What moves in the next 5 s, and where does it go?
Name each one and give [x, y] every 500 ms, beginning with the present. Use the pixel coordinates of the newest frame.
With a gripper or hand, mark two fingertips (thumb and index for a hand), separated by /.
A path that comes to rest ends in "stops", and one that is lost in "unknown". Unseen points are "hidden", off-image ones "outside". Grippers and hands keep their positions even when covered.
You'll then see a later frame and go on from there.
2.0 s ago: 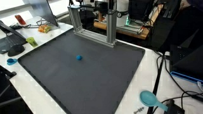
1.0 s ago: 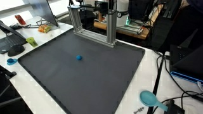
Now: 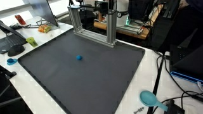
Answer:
wooden roller: [101, 22] [101, 22] [101, 22] [100, 22] [100, 22] [100, 22] [98, 23] [94, 26] [86, 33] [82, 39] [81, 43]
gripper: outside/[103, 0] [95, 2]/[105, 5] [95, 4]/[105, 7] [95, 4]/[105, 7] [96, 6]/[103, 8] [97, 7]/[102, 8] [96, 6]/[101, 8] [92, 7]/[97, 8] [81, 16]/[87, 18] [77, 20]/[83, 22] [76, 27]/[81, 29]

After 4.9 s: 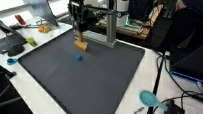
wooden roller: [82, 42] [79, 50] [77, 53] [76, 54] [77, 54] [78, 54] [78, 54] [79, 54] [80, 54] [82, 53] [85, 51]
blue dough: [79, 58] [79, 58] hidden hidden hidden hidden hidden hidden [80, 57] [81, 55] [83, 52]
gripper: [77, 25]/[81, 28] [75, 34]/[79, 37] [73, 38]/[77, 41] [73, 40]/[77, 43] [74, 39]/[78, 42] [75, 39]/[78, 43] [75, 39]/[79, 43] [75, 39]/[79, 43] [76, 39]/[80, 43] [77, 39]/[80, 42] [80, 38]/[84, 42]

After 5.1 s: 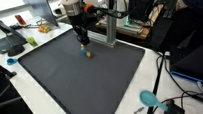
wooden roller: [86, 51] [84, 50] [82, 50] [78, 57] [75, 61] [73, 60] [73, 59] [76, 52] [80, 51] [80, 54] [80, 55]
blue dough: [84, 52] [83, 52] hidden [80, 61] [80, 60] [81, 60] [81, 60] [81, 60] [81, 60] [81, 60] hidden
gripper: [81, 38]/[84, 41] [79, 36]/[83, 39] [77, 35]/[81, 38] [74, 42]/[78, 46] [70, 46]/[74, 49] [68, 46]/[72, 49] [67, 43]/[72, 46] [71, 35]/[79, 36] [73, 36]/[81, 36] [74, 39]/[81, 40] [75, 43]/[82, 43]

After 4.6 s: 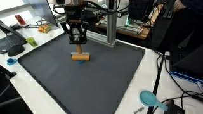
human hand: outside outside outside outside outside [187, 0]/[189, 3] [186, 0]/[188, 4] [184, 0]/[186, 5] [182, 1]/[184, 6] stops

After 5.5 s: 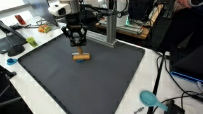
wooden roller: [81, 55] [81, 55] [81, 57] [81, 60] [81, 60] [81, 60] [81, 59] [80, 59] [80, 58] [80, 57] [80, 56]
human hand: [184, 1]/[187, 7] [188, 1]/[191, 7] [188, 1]/[191, 7] [188, 1]/[191, 7] [185, 1]/[187, 8] [181, 2]/[183, 8] [178, 2]/[179, 8] [174, 2]/[175, 8] [172, 2]/[173, 8] [170, 1]/[171, 7] [169, 1]/[169, 7]
gripper: [75, 43]/[82, 43] [75, 44]/[82, 43] [74, 44]/[81, 44] [74, 46]/[81, 46] [74, 47]/[81, 47] [74, 47]/[82, 47] [74, 46]/[81, 46] [74, 46]/[81, 46] [74, 46]/[81, 46] [74, 45]/[81, 45] [73, 44]/[80, 44]

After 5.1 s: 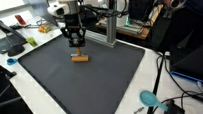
wooden roller: [80, 56] [80, 56] [80, 55] [80, 54] [80, 54] [80, 53] [80, 53] stops
human hand: [168, 1]/[168, 7] [167, 2]/[167, 8] [166, 2]/[166, 9] [165, 3]/[166, 9] [165, 3]/[165, 9] [165, 3]/[165, 9] [164, 3]/[165, 9] stops
gripper: [73, 44]/[80, 44] [73, 43]/[80, 43] [73, 42]/[80, 42] [73, 42]/[80, 42] [73, 42]/[80, 42] [73, 41]/[80, 41] stops

